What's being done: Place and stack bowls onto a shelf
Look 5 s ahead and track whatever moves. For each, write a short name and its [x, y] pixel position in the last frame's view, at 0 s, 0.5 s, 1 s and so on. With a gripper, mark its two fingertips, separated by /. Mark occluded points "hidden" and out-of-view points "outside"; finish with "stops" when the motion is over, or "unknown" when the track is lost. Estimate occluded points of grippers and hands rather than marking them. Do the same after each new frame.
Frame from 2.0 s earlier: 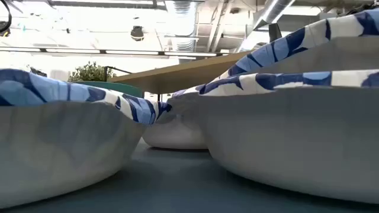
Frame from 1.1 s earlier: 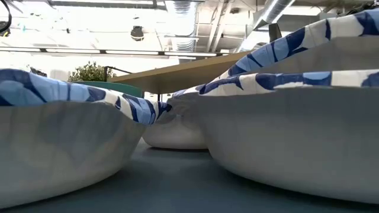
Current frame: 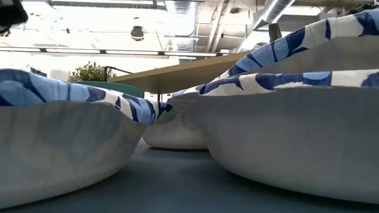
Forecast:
left gripper: outside [25, 3]/[6, 0] [56, 21]/[36, 0] [61, 32]/[47, 0] [74, 40]/[65, 9] [78, 8]/[66, 2] outside [37, 17]/[49, 11] [37, 37]/[72, 40] [61, 75]/[80, 80] [74, 90]/[88, 93]
right gripper: outside outside outside outside outside [308, 1]/[317, 0] outside [284, 0]/[293, 0] [282, 4]/[287, 0] [284, 12]/[286, 2] [285, 14]/[286, 3]

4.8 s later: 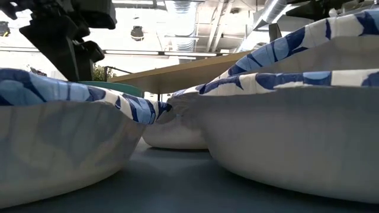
green bowl: [95, 110] [95, 110] [95, 110] [94, 84] [94, 55] [108, 24] [137, 12] [159, 34] [160, 61] stops
left gripper: [76, 88]/[91, 91] [71, 95]/[85, 96] [75, 93]/[80, 95] [77, 62]/[83, 63] [81, 29]/[86, 30] outside outside [161, 41]/[163, 40] [154, 55]/[157, 53] [153, 59]/[155, 58] [152, 55]/[155, 54]

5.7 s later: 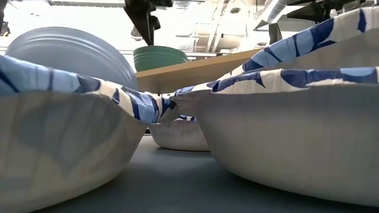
light blue bowl: [70, 79] [70, 79] [71, 79] [73, 80] [75, 80] [76, 64] [134, 0] [143, 15] [151, 30] [159, 43] [162, 47]
left gripper: [150, 47]/[153, 47] outside outside outside [33, 40]/[68, 44] [45, 24]/[54, 26] outside outside outside [147, 33]/[150, 32] [153, 29]/[158, 30]
right gripper: [286, 15]/[287, 4] [287, 18]/[287, 7] [287, 20]/[288, 9] [287, 20]/[288, 9] [287, 20]/[288, 9] [287, 20]/[288, 9] [287, 20]/[288, 9] [287, 21]/[288, 10] stops

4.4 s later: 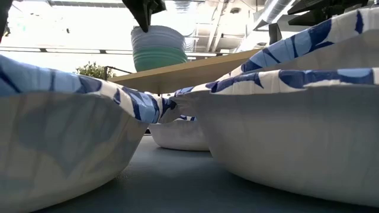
light blue bowl: [158, 42] [162, 47] [162, 47] [162, 47] [162, 51] [162, 56] stops
left gripper: [146, 33]/[149, 31] [151, 34]/[156, 35] [163, 10]/[166, 9] [158, 24]/[161, 23] [154, 34]/[156, 33] [152, 38]/[155, 36] outside outside outside outside outside

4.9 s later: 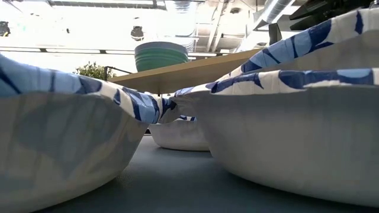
pink bowl: hidden [14, 21] [90, 10] [140, 25] [154, 34] [159, 41] [161, 47] [161, 49] [161, 51] stops
left gripper: outside outside outside [146, 22]/[148, 21] [150, 28]/[151, 26] [152, 35]/[155, 33] [157, 29]/[161, 28] [172, 4]/[176, 5] [174, 23]/[177, 23] [172, 29]/[175, 27] outside

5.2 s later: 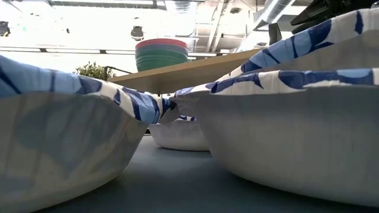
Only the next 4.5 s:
red bowl: hidden hidden hidden hidden hidden [40, 12] [115, 0] [150, 0] [158, 33] [160, 39]

